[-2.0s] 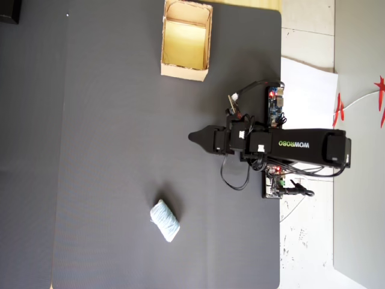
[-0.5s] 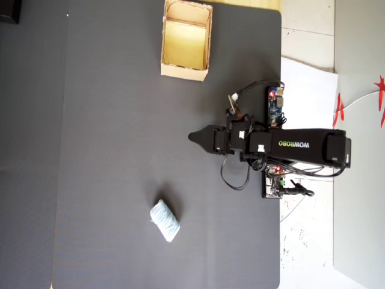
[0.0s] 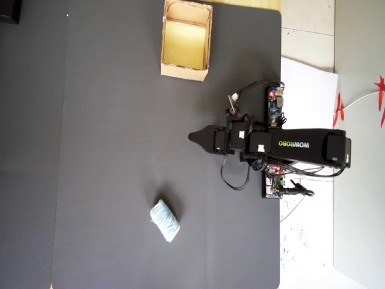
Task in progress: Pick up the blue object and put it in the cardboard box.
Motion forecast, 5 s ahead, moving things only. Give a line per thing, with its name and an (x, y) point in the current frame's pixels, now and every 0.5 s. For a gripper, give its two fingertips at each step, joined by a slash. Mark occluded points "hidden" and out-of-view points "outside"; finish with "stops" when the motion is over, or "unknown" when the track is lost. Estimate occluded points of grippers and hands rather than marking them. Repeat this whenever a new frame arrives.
black robot gripper: (189, 137)/(191, 138) (189, 137)/(191, 138) (189, 137)/(191, 138) (193, 157)/(195, 157) (197, 178)/(199, 177) (200, 199)/(203, 196) (184, 216)/(192, 209) (171, 222)/(184, 214) (158, 224)/(178, 216) (151, 228)/(172, 220) (152, 228)/(171, 222)

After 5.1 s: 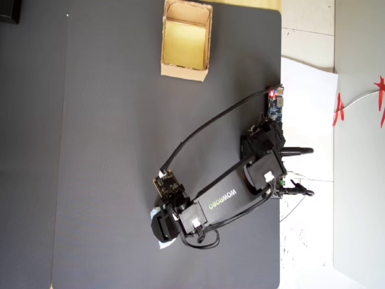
light blue yarn spool: (164, 228) (172, 209) (180, 187) (183, 149) (183, 91) (185, 62) (188, 57) (189, 54) stops
black robot gripper: (153, 228)/(171, 222) (161, 208)/(179, 204) (169, 186)/(186, 184) (174, 143)/(188, 147) (178, 77)/(188, 92) (178, 45)/(185, 67) (175, 40)/(182, 65) (174, 59)/(180, 81) (177, 116)/(181, 124) (182, 150)/(184, 150) (188, 151)/(190, 151)

